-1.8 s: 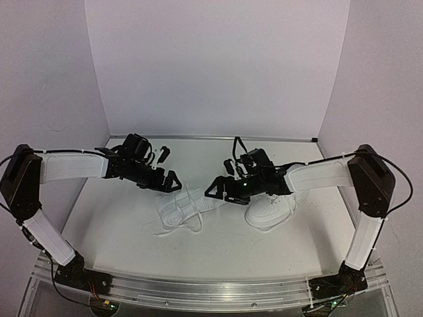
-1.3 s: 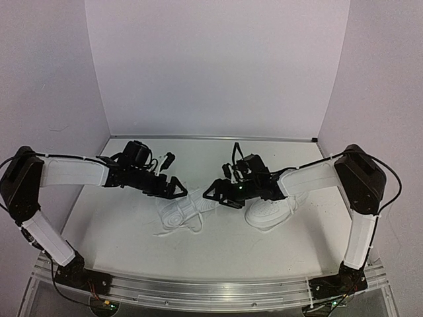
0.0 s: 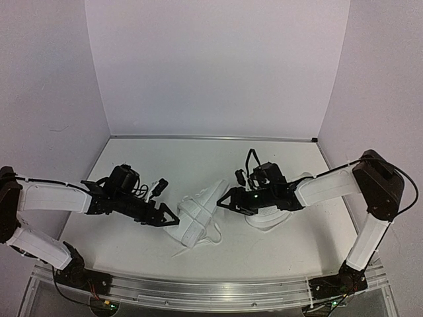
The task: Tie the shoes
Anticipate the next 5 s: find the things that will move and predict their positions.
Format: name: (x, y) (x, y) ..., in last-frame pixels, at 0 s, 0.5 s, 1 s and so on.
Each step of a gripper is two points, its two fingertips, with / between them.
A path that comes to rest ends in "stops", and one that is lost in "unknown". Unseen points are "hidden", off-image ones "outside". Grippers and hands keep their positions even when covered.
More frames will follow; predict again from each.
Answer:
white sneaker: (197, 214) (202, 215) (201, 212) (190, 200) (186, 200) (186, 200) (186, 199) (190, 200) (199, 205) (202, 210) (192, 213)
white shoelace: (200, 226) (207, 227) (209, 228) (203, 227) (201, 227) (200, 227) (200, 227) (209, 221) (225, 212) (234, 206) (233, 200)
left gripper: (178, 224)/(179, 221) (189, 226)/(190, 223) (193, 223)/(195, 219) (187, 209)/(190, 204) (183, 210)/(187, 205) (183, 209)/(187, 205) (183, 209)/(187, 205) (189, 211)/(193, 206) (198, 216)/(202, 211) (198, 221)/(203, 217) (187, 223)/(191, 219)
right gripper: (217, 205)/(217, 202) (222, 206)/(222, 203) (226, 210)/(226, 206) (228, 219)/(228, 215) (206, 242)/(204, 237) (197, 250)/(194, 238) (192, 255)/(190, 240) (214, 240)/(213, 230) (245, 212)/(244, 207) (259, 192)/(259, 188) (261, 183)/(260, 179)

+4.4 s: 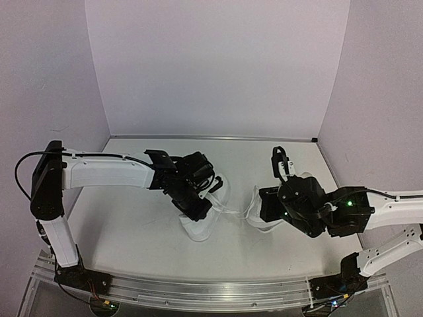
white sneaker: (205, 209) (192, 213) (194, 213) (197, 213) (201, 215) stops
white shoelace: (235, 207) (232, 202) (236, 193) (241, 186) (239, 189) (224, 190) (219, 186) (218, 175) (217, 180) (216, 184) (216, 185)
left gripper: (202, 221)/(206, 217) (187, 224)/(191, 219) (186, 221)/(189, 217) (190, 220)/(192, 218) (205, 218)/(207, 214) (206, 185)/(206, 180) (211, 181)/(204, 166) (219, 168)/(213, 153) (219, 162)/(216, 150) (219, 156)/(218, 146) (219, 153)/(219, 144)
right gripper: (260, 193)/(259, 190) (259, 186)/(259, 182) (266, 170)/(266, 166) (271, 154)/(271, 150) (263, 149)/(263, 145) (237, 157)/(237, 153) (231, 151)/(231, 147) (233, 138)/(233, 133) (228, 143)/(228, 139) (224, 149)/(224, 145) (222, 151)/(222, 147)

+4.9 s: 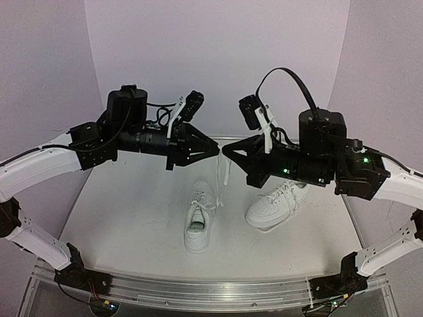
white shoelace: (215, 185) (216, 185) (216, 186) (212, 192) (201, 200) (191, 204) (189, 204) (192, 203) (194, 198) (190, 184) (176, 181)
left gripper: (219, 153)/(219, 145) (220, 152)/(220, 143) (221, 153)/(221, 146) (203, 136)/(202, 132) (157, 130)/(156, 126) (127, 143)/(127, 139) (127, 149)/(126, 146) (132, 149)/(132, 145) (138, 146)/(137, 142) (140, 138)/(138, 133) (135, 141)/(135, 136)
right gripper: (222, 151)/(222, 147) (222, 151)/(222, 147) (222, 150)/(222, 146) (234, 151)/(239, 146) (242, 171)/(254, 163) (237, 210)/(247, 202) (234, 246)/(235, 237) (236, 228)/(236, 221) (234, 193)/(234, 190) (202, 141)/(202, 137) (156, 137)/(156, 133)

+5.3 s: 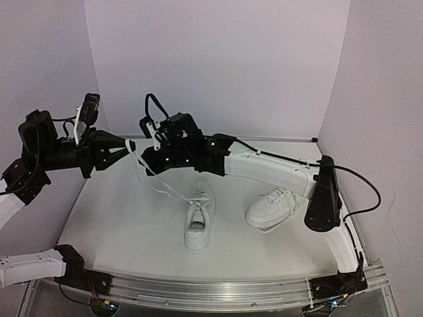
white shoelace: (169, 185) (170, 198) (173, 201) (176, 203) (180, 204) (182, 206) (184, 207) (185, 208) (185, 210) (183, 209) (180, 207)
left gripper: (135, 149)/(135, 143) (137, 152)/(135, 145) (161, 154)/(160, 148) (170, 158)/(169, 154) (178, 165)/(177, 162) (185, 172)/(184, 169) (188, 178)/(188, 174) (194, 187)/(194, 184) (196, 199)/(197, 196) (188, 193)/(189, 190) (179, 179)/(179, 175)
right gripper: (142, 158)/(141, 155) (135, 178)/(144, 164) (197, 161)/(198, 156) (202, 185)/(202, 181) (198, 196)/(198, 193) (195, 201)/(194, 198) (197, 203)/(197, 200) (199, 202)/(199, 200) (201, 197)/(201, 194) (197, 200)/(197, 197) (194, 201)/(193, 198)

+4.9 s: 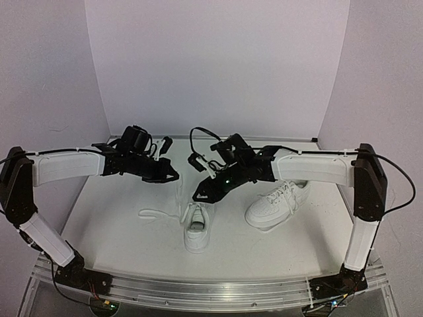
white sneaker: (200, 217) (200, 217) (200, 217) (200, 218) (200, 219) (201, 219) (204, 220) (210, 223) (212, 224) stops
white shoelace: (180, 207) (180, 207) (182, 207) (184, 210) (185, 211) (186, 212) (189, 214) (192, 216) (193, 216) (195, 217) (191, 215)
left gripper: (179, 178)/(179, 175) (178, 180)/(178, 176) (183, 184)/(184, 180) (191, 195)/(192, 192) (196, 203)/(198, 199) (196, 204)/(199, 200) (201, 207)/(203, 203) (200, 214)/(202, 210) (203, 210)/(205, 206) (207, 207)/(208, 203) (190, 194)/(191, 191)
right gripper: (193, 200)/(192, 197) (196, 204)/(196, 201) (199, 203)/(199, 200) (201, 203)/(201, 200) (202, 203)/(202, 199) (203, 202)/(202, 199) (206, 203)/(205, 199) (209, 203)/(209, 200) (210, 204)/(209, 199) (210, 205)/(210, 199) (205, 210)/(203, 203)

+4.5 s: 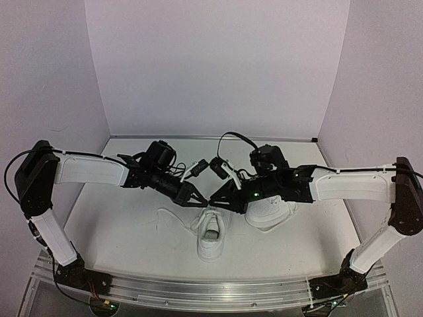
white shoelace: (195, 217) (191, 215) (188, 213) (186, 212) (186, 212) (186, 211) (198, 215) (201, 221) (201, 223) stops
left gripper: (207, 207)/(208, 203) (190, 194)/(191, 191) (173, 182)/(174, 178) (168, 178)/(169, 175) (170, 179)/(170, 175) (172, 180)/(172, 176) (201, 189)/(202, 185) (217, 216)/(219, 212) (216, 225)/(219, 221) (215, 229)/(219, 225) (214, 234)/(218, 230)
right gripper: (210, 205)/(210, 199) (205, 210)/(203, 203) (200, 214)/(197, 207) (201, 214)/(197, 208) (206, 211)/(203, 206) (211, 208)/(209, 204) (217, 210)/(216, 206) (222, 210)/(221, 207) (223, 209)/(223, 206) (232, 211)/(231, 207) (235, 223)/(234, 220)

